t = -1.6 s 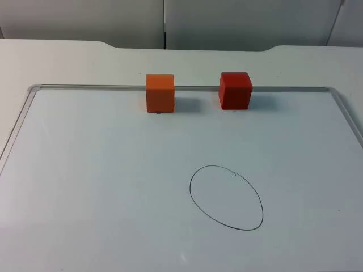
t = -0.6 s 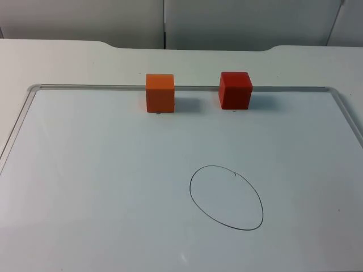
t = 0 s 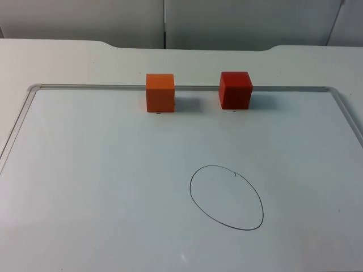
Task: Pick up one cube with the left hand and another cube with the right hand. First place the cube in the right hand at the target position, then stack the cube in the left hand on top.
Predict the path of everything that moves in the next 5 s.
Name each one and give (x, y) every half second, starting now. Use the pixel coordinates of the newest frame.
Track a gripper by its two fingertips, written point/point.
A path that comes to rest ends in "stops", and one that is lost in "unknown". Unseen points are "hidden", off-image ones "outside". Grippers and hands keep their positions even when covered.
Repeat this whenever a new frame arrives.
right gripper: outside outside outside (213, 91)/(262, 96) (228, 91)/(259, 93) outside outside outside outside outside outside

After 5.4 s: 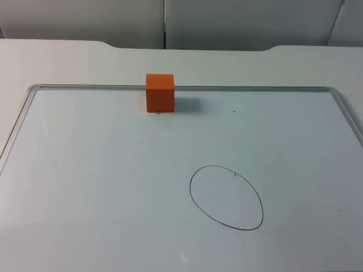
red cube: hidden hidden hidden hidden hidden hidden hidden (361, 32) (292, 115) (235, 181) (228, 185)
orange cube: (160, 93) (160, 93) (160, 93) (160, 93) (161, 76) (133, 35) (71, 2) hidden hidden hidden hidden
left gripper: outside (66, 38)/(127, 43) (131, 78)/(187, 80) (136, 96)/(186, 95) (140, 81)/(182, 80) (142, 53)/(180, 56) outside outside outside outside outside
right gripper: outside outside outside outside outside outside outside outside outside (225, 191)/(247, 169) (218, 197)/(240, 174)

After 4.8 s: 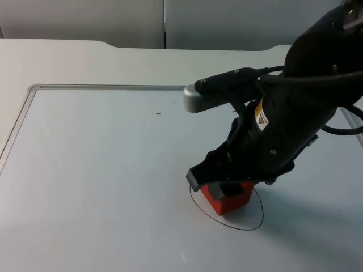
orange cube: hidden hidden hidden hidden hidden (2, 124) (134, 107) (189, 120) (218, 140) (232, 156) (235, 163)
left gripper: outside outside outside outside outside outside (146, 87)/(194, 117) (172, 105)/(214, 133) (205, 128)/(239, 154) (221, 145)/(252, 171) (224, 152)/(255, 179)
right gripper: (217, 198)/(239, 175) (219, 195)/(241, 172) (218, 196)/(241, 173) (218, 197)/(240, 174) (214, 174)/(252, 142) outside outside outside outside outside outside

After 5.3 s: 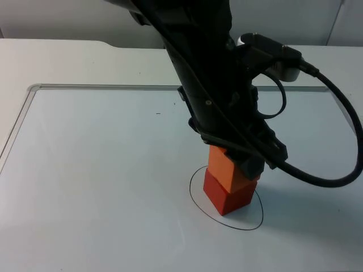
left gripper: (223, 151)/(254, 178) (215, 146)/(255, 183) (213, 114)/(268, 159) (222, 73)/(279, 110) outside outside outside outside outside outside outside

